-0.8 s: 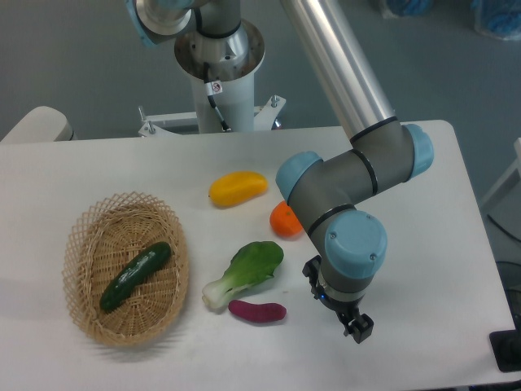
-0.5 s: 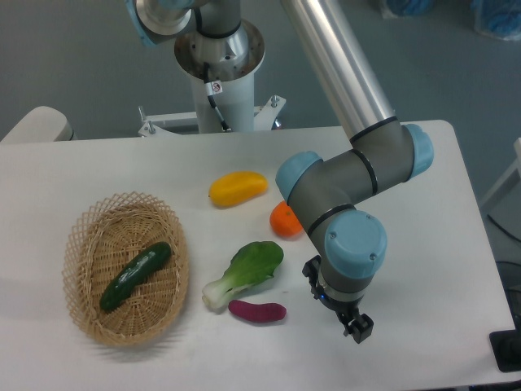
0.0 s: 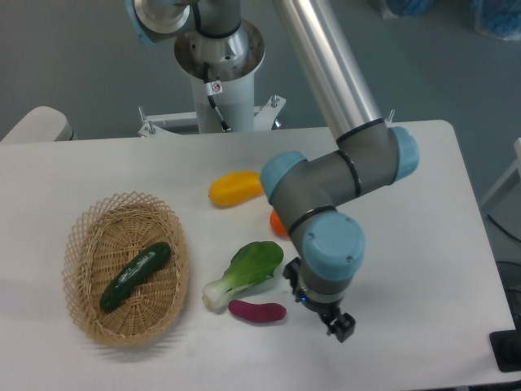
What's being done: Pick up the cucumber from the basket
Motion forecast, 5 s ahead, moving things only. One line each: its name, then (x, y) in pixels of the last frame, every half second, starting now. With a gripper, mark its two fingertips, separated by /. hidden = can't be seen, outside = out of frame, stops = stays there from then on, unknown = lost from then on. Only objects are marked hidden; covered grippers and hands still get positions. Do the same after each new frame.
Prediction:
dark green cucumber: (135, 276) (135, 276) (135, 276) (135, 276) (136, 277) (135, 277) (148, 277) (178, 278) (243, 297) (308, 316) (327, 320)
gripper: (334, 331)/(301, 294) (265, 314)/(231, 280) (181, 290)/(149, 260) (159, 284)/(127, 257) (154, 286)/(122, 261) (141, 278)/(133, 272) (137, 276)/(133, 273) (181, 273)/(177, 270) (264, 291)/(260, 288) (319, 316)/(315, 311) (330, 322)/(327, 317)

